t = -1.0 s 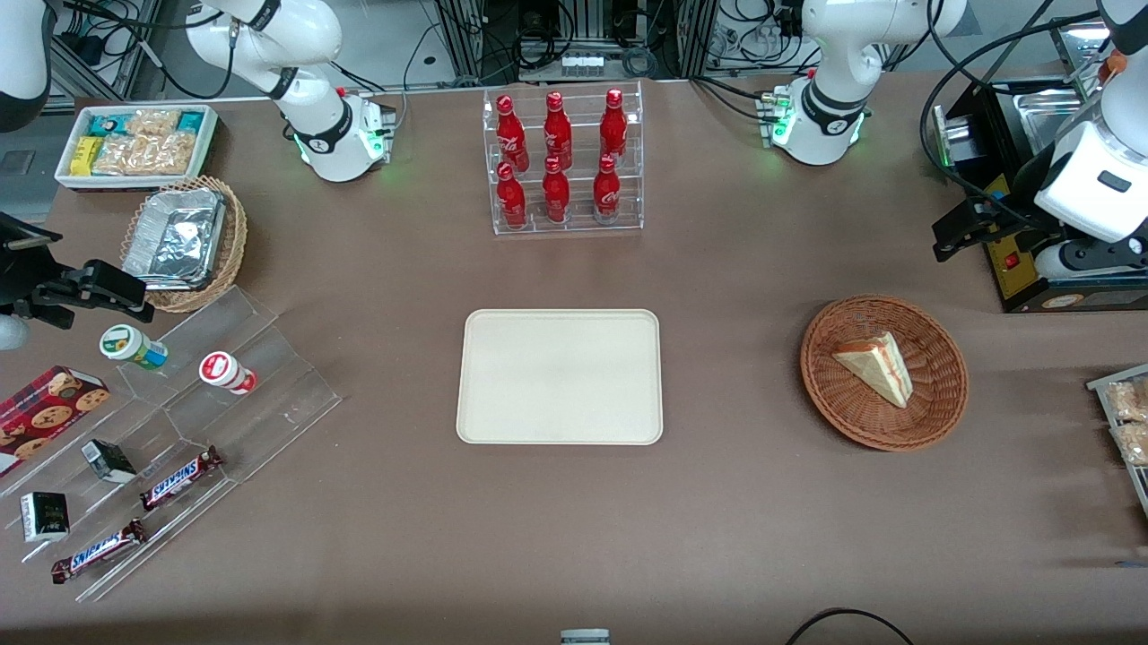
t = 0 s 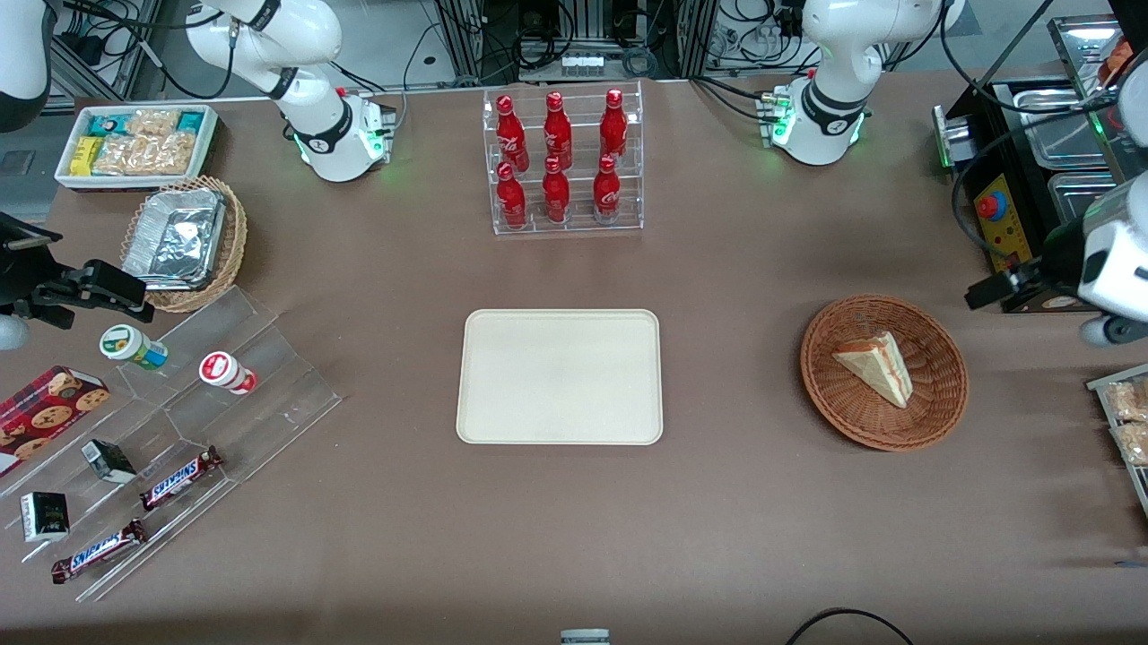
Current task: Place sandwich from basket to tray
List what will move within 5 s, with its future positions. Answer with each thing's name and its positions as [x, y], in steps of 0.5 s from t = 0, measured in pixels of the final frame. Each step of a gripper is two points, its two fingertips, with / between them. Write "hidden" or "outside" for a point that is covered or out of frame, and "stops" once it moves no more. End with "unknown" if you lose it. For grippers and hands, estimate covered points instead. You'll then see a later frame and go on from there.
triangular sandwich: [877, 366] [877, 366] [877, 366] [881, 365] [889, 363] [871, 362] [781, 378] [668, 381] [636, 378] [625, 380] [621, 378]
gripper: [972, 300]/[1033, 279] [922, 347]/[969, 320] [886, 367]/[921, 335] [869, 373]/[899, 341] [873, 367]/[888, 351] [885, 343]/[902, 334] [766, 357]/[784, 354] [657, 363]/[675, 363] [633, 363]/[649, 364] [622, 371]/[639, 371] [603, 368]/[640, 369]

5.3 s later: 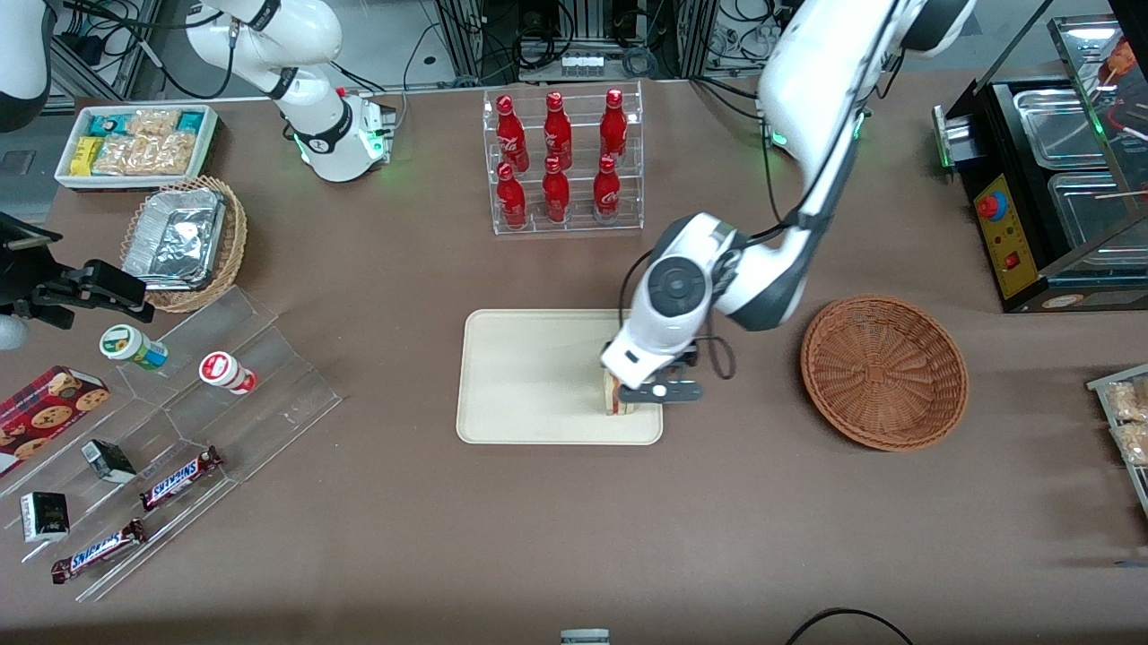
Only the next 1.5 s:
gripper: [622, 371]/[672, 369] [754, 366]/[813, 353] [913, 328]/[979, 316] [957, 271]/[1028, 257]

